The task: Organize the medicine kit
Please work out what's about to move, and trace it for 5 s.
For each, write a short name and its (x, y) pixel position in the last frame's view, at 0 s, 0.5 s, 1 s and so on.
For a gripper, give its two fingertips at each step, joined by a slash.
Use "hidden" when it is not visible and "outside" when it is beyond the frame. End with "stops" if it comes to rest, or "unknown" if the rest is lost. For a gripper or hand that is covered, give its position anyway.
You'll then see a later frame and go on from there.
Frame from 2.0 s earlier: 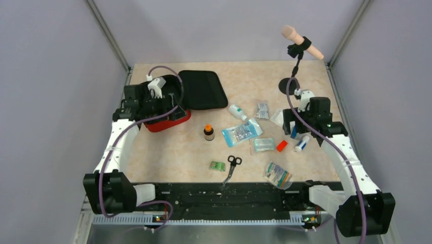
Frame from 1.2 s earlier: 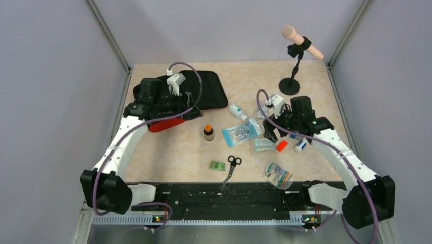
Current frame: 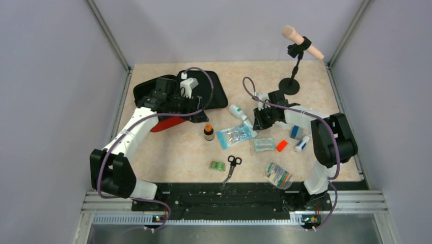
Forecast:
large blue and clear pouch: (237, 135) (236, 135) (236, 135) (236, 135) (236, 134) (235, 133) (233, 129) (220, 119) (183, 94) hidden hidden
robot's left gripper: (197, 116)/(208, 120) (204, 111)/(213, 118) (210, 114)/(218, 119) (208, 119)/(216, 124) (208, 120)/(216, 125) (220, 113)/(226, 122) (228, 125)/(230, 130) (222, 126)/(222, 126) (177, 97)/(177, 97) (153, 99)/(153, 99) (154, 88)/(154, 88)
robot's right gripper: (253, 129)/(255, 128) (253, 116)/(253, 116) (247, 126)/(254, 121) (245, 128)/(249, 126) (245, 128)/(245, 128) (245, 121)/(245, 120) (243, 120)/(243, 120) (247, 114)/(249, 107) (257, 112)/(260, 109) stops

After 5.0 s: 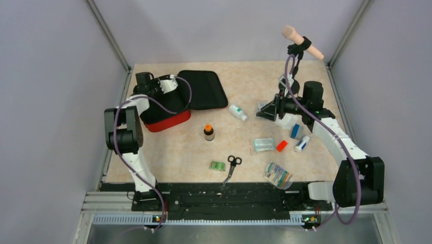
white gauze packet: (283, 119) (283, 119) (283, 119) (283, 119) (283, 119) (283, 119) (283, 119) (280, 116) (252, 107) (244, 121) (243, 121)
robot's left gripper: (154, 88)/(154, 88) (153, 89)/(157, 98) (150, 90)/(154, 98) (150, 98)/(156, 107) (160, 94)/(175, 102) (170, 112)/(184, 118) (175, 107)/(185, 110) (178, 105)/(186, 108) (208, 96)/(211, 108) (226, 110)/(225, 126) (232, 119)/(231, 123)
robot's right gripper: (257, 113)/(261, 109) (256, 114)/(260, 109) (256, 114)/(260, 110) (257, 114)/(261, 109) (262, 111)/(275, 103) (275, 120)/(282, 113) (279, 125)/(284, 119) (277, 120)/(277, 120) (252, 111)/(252, 110) (246, 125)/(246, 124) (246, 123)/(246, 123)

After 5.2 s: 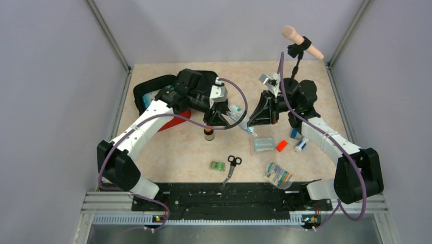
white gauze packet: (243, 121) (242, 121) (214, 109) (178, 92) (162, 85) (155, 83) (158, 92) (157, 92) stops
robot's left gripper: (232, 116)/(231, 125) (233, 118)/(233, 118) (207, 115)/(207, 115) (167, 98)/(167, 98) (159, 94)/(159, 94) (153, 89)/(153, 89) (156, 98)/(156, 98) (155, 97)/(155, 92) (154, 95)/(153, 79) (152, 102)/(154, 85) (153, 90)/(163, 81)
robot's right gripper: (246, 124)/(246, 123) (246, 124)/(245, 124) (259, 117)/(253, 108) (258, 106)/(266, 99) (259, 114)/(268, 108) (259, 114)/(268, 108) (259, 114)/(269, 108) (259, 115)/(268, 109) (259, 115)/(268, 110) (258, 117)/(267, 110) (262, 120)/(272, 111)

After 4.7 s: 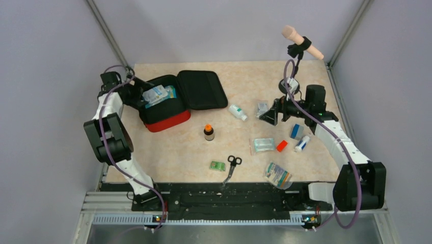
clear zip bag with pale teal pad: (263, 145) (263, 145) (263, 145) (263, 145) (254, 132) (241, 118) (238, 118) (229, 114) (187, 92) (169, 105) (169, 106)
robot's left gripper: (148, 101)/(153, 85) (157, 94)/(171, 96) (169, 118)/(182, 124) (171, 117)/(183, 122) (181, 110)/(191, 114) (208, 108)/(214, 105) (227, 117)/(231, 112) (231, 114)/(231, 114) (175, 84)/(175, 84) (163, 102)/(163, 102) (160, 105)/(160, 105)
robot's right gripper: (260, 116)/(270, 109) (262, 129)/(272, 117) (262, 145)/(264, 140) (265, 155)/(266, 145) (258, 139)/(258, 139) (244, 123)/(244, 122) (240, 126)/(241, 125) (241, 132)/(245, 120) (253, 131)/(259, 119) (253, 133)/(259, 121) (252, 135)/(257, 123)

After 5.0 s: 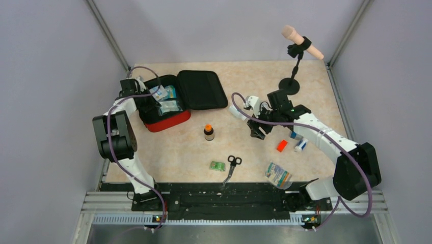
small clear bag of grey sachets: hidden hidden hidden hidden hidden hidden hidden (250, 109) (231, 124) (221, 120) (205, 111)
robot's left gripper: (160, 105)/(160, 105) (159, 106)/(161, 104) (151, 106)/(162, 100) (143, 88)/(160, 86) (160, 98)/(167, 91) (159, 96)/(166, 89) (159, 100)/(165, 93) (166, 100)/(173, 94) (205, 112)/(211, 107) (224, 120)/(224, 120) (203, 102)/(203, 102)
robot's right gripper: (251, 135)/(257, 124) (251, 136)/(256, 125) (251, 136)/(256, 125) (257, 123)/(267, 113) (258, 117)/(267, 112) (260, 113)/(262, 112) (262, 109)/(262, 108) (252, 111)/(252, 110) (237, 128)/(237, 128) (232, 131)/(232, 131) (238, 140)/(240, 130)

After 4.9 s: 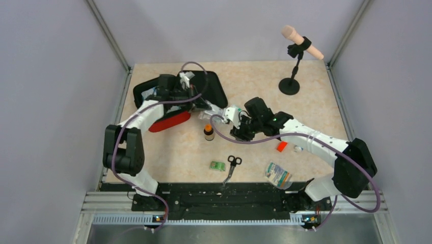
small clear bag of grey sachets: (211, 113) (161, 100) (163, 106) (162, 107) (161, 108) (160, 109) (160, 109) (160, 109) (160, 109) hidden hidden
bag of colourful striped bandages: (278, 175) (278, 175) (278, 175) (278, 175) (278, 175) (278, 175) (278, 175) (279, 176) (263, 151) (251, 126) (244, 110)
robot's left gripper: (211, 108)/(211, 108) (157, 94)/(157, 94) (158, 103)/(158, 103) (149, 106)/(152, 104) (139, 92)/(147, 89) (153, 88)/(163, 89) (148, 95)/(159, 96) (148, 96)/(159, 97) (161, 99)/(172, 100) (190, 97)/(198, 98) (224, 100)/(231, 104)
robot's right gripper: (237, 138)/(239, 129) (240, 137)/(244, 126) (240, 136)/(243, 126) (240, 137)/(244, 127) (241, 136)/(245, 126) (255, 145)/(262, 132) (268, 165)/(271, 150) (270, 175)/(270, 162) (259, 154)/(260, 151) (247, 113)/(248, 112) (244, 97)/(245, 97)

